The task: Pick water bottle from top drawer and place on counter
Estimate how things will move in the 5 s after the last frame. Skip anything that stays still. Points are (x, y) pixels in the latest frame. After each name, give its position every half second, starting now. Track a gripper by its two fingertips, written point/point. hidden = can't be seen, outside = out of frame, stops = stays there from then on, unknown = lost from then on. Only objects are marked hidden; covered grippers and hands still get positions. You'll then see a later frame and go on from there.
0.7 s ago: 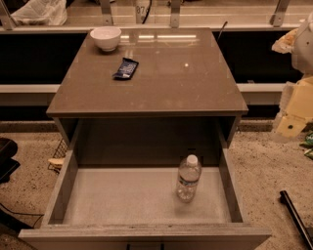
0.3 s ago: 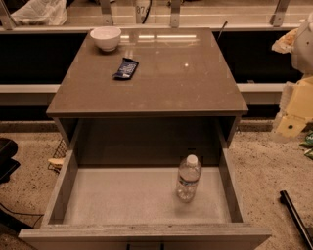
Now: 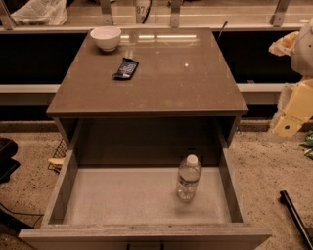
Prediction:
white gripper with yellow fingers: (270, 49)/(274, 137) (255, 70)/(257, 151) (244, 91)/(246, 168) (237, 105)/(240, 181) (229, 108)/(232, 180) (220, 116)/(223, 183) (213, 130)/(220, 195) (204, 139)/(214, 204) (190, 143)/(202, 208) (177, 156)/(184, 197) (176, 163)/(181, 189)

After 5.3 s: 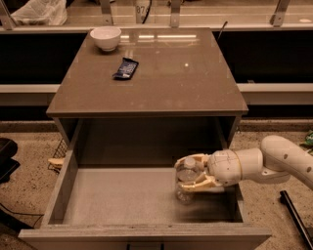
clear plastic water bottle: (187, 181) (186, 177) (186, 167) (191, 131) (196, 91) (192, 63) (187, 49) (192, 53) (197, 58) stops
white gripper with yellow fingers: (176, 165)/(181, 187) (175, 162)/(180, 183) (175, 154)/(180, 174) (180, 116)/(183, 134) (185, 77)/(187, 93) (182, 50)/(181, 64) (178, 36)/(177, 48) (183, 40)/(182, 51) (188, 44)/(186, 54) stops

